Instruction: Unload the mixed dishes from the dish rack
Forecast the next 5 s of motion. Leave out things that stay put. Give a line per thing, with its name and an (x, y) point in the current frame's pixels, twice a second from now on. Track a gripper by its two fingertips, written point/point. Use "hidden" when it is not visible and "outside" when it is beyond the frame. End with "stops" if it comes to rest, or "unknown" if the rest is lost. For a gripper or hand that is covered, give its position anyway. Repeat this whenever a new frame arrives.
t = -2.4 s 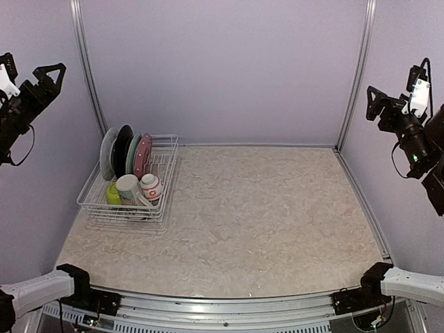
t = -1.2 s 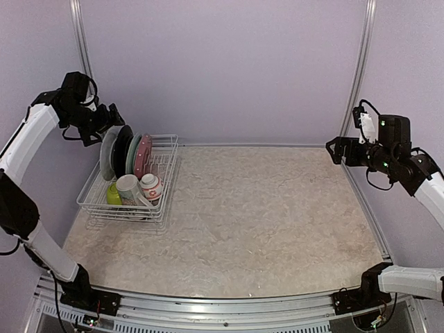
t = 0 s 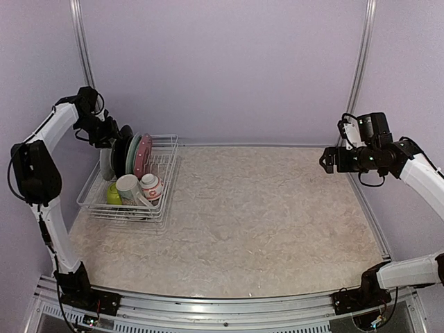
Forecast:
black-rimmed cream plate: (123, 152) (123, 152) (123, 152) (123, 152) (123, 152) (120, 152) (118, 146) (120, 142) (169, 136) (198, 155) (218, 174)
robot's left gripper: (112, 145)/(123, 139) (119, 148)/(126, 144) (122, 152)/(128, 149) (125, 150)/(129, 149) (124, 147)/(127, 147) (120, 145)/(123, 145) (119, 136)/(121, 135) (122, 130)/(123, 130) (179, 131)/(180, 132) (212, 166)/(213, 167) (226, 189)/(227, 190)
robot's right gripper: (321, 161)/(346, 161) (317, 160)/(341, 160) (313, 158)/(337, 159) (312, 158)/(336, 159) (311, 158)/(335, 160) (308, 160)/(332, 161) (305, 161)/(328, 162) (305, 160)/(329, 162) (305, 162)/(329, 167) (288, 150)/(308, 162) (253, 153)/(269, 170)

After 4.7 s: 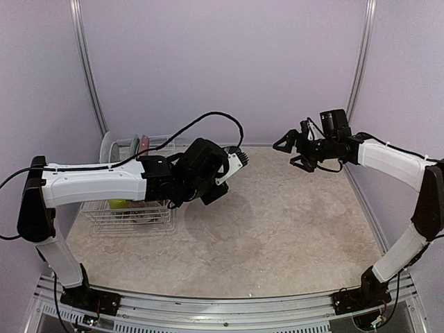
black-rimmed cream plate: (211, 164) (224, 182) (225, 196) (227, 195) (241, 194) (266, 188) (293, 178) (301, 172) stops
robot's left gripper: (218, 176)/(219, 177) (232, 196)/(233, 198) (235, 208)/(235, 210) (233, 201)/(236, 211) (226, 175)/(243, 206) (196, 140)/(222, 157) (165, 124)/(191, 125) (144, 119)/(168, 113) (132, 118)/(156, 110) (128, 117)/(151, 108) (105, 116)/(126, 102)
robot's right gripper: (273, 147)/(290, 162) (246, 157)/(261, 172) (244, 177)/(254, 186) (243, 183)/(244, 184) (260, 182)/(260, 183) (288, 183)/(289, 184) (320, 174)/(320, 174) (320, 172)/(321, 172) (317, 173)/(318, 174) (315, 171)/(320, 182) (322, 185)/(333, 197)

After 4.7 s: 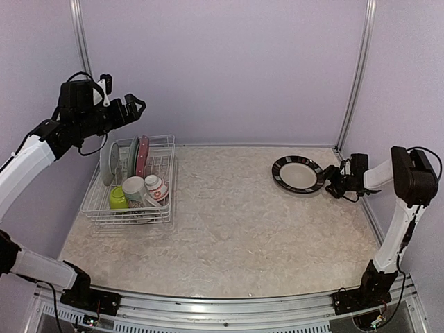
red plate with teal flower: (109, 158) (109, 158) (109, 158) (109, 158) (109, 158) (109, 158) (106, 157) (104, 155) (108, 146) (121, 142) (151, 141)
robot's left gripper: (121, 115)/(144, 105) (91, 119)/(110, 102) (89, 139)/(106, 123) (102, 148)/(111, 141) (107, 148)/(111, 145) (107, 146)/(109, 144) (104, 143)/(106, 142) (100, 137)/(101, 136) (102, 131)/(103, 130) (122, 122)/(123, 121) (155, 128)/(156, 128)
robot's right gripper: (318, 175)/(326, 188) (322, 183)/(335, 193) (312, 178)/(327, 187) (307, 177)/(322, 185) (304, 180)/(320, 188) (301, 180)/(317, 188) (300, 176)/(316, 183) (297, 174)/(313, 182) (296, 174)/(312, 181) (292, 173)/(308, 181) (282, 165)/(299, 173)

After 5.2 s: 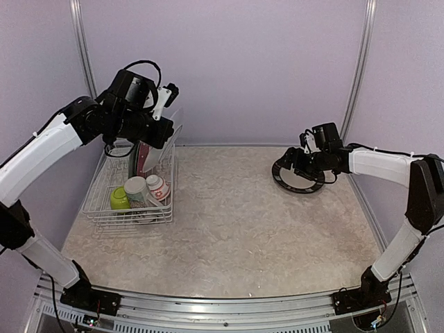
red plate with teal flower: (164, 141) (197, 159) (218, 174) (222, 182) (224, 188) (235, 193) (264, 186) (294, 171) (305, 172) (302, 171) (301, 171)
robot's left gripper: (170, 131)/(171, 132) (210, 166)/(211, 167) (227, 185)/(227, 186) (231, 193)/(231, 194) (234, 200)/(235, 201) (226, 186)/(239, 216) (188, 139)/(214, 157) (143, 122)/(165, 115) (138, 123)/(157, 111) (140, 125)/(159, 112) (144, 128)/(162, 115)
robot's right gripper: (278, 163)/(294, 171) (271, 154)/(285, 165) (254, 152)/(267, 165) (236, 172)/(246, 179) (241, 184)/(242, 185) (245, 188)/(246, 189) (281, 182)/(282, 183) (314, 166)/(315, 167) (324, 169)/(325, 170) (320, 169)/(320, 170) (318, 168)/(319, 171)

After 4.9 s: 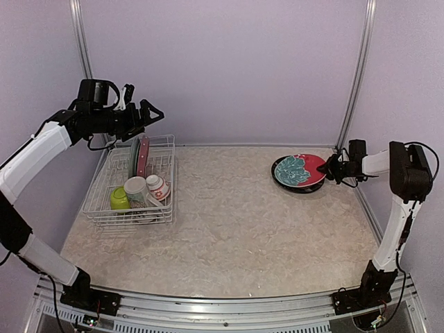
robot's left gripper: (144, 128)/(162, 116) (144, 128)/(161, 115) (143, 128)/(161, 114) (137, 127)/(154, 113) (115, 125)/(131, 109) (120, 140)/(134, 127) (123, 148)/(134, 141) (129, 151)/(137, 147) (135, 154)/(139, 153) (132, 152)/(135, 151) (128, 150)/(130, 150)
robot's right gripper: (318, 168)/(319, 170) (317, 167)/(323, 174) (314, 165)/(327, 173) (307, 163)/(324, 171) (311, 165)/(333, 171) (318, 162)/(342, 166) (316, 161)/(338, 165) (313, 161)/(334, 166) (312, 164)/(332, 170) (311, 165)/(332, 171) (310, 167)/(330, 173)

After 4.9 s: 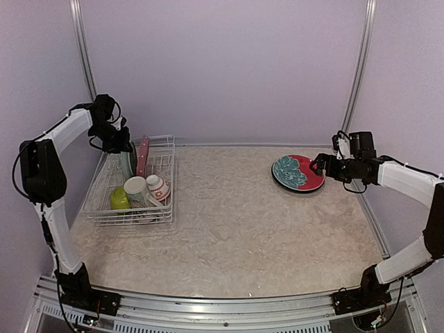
pale green plate: (129, 157) (122, 148) (123, 140) (152, 142) (183, 151) (211, 168) (219, 176) (219, 187) (218, 185) (230, 184) (253, 179)
robot's left gripper: (129, 151)/(131, 151) (122, 140)/(124, 139) (120, 127)/(122, 126) (151, 132)/(154, 132) (183, 151)/(185, 153) (212, 183)/(213, 186) (217, 188)/(218, 191) (219, 194)/(220, 198) (219, 194)/(221, 201) (218, 181)/(228, 208) (186, 141)/(210, 162)
robot's right gripper: (310, 166)/(331, 172) (308, 167)/(328, 172) (302, 166)/(323, 172) (296, 166)/(316, 175) (280, 158)/(299, 168) (256, 143)/(274, 155) (231, 156)/(248, 164) (228, 176)/(239, 182) (231, 178)/(232, 179) (245, 181)/(247, 182) (271, 175)/(272, 176)

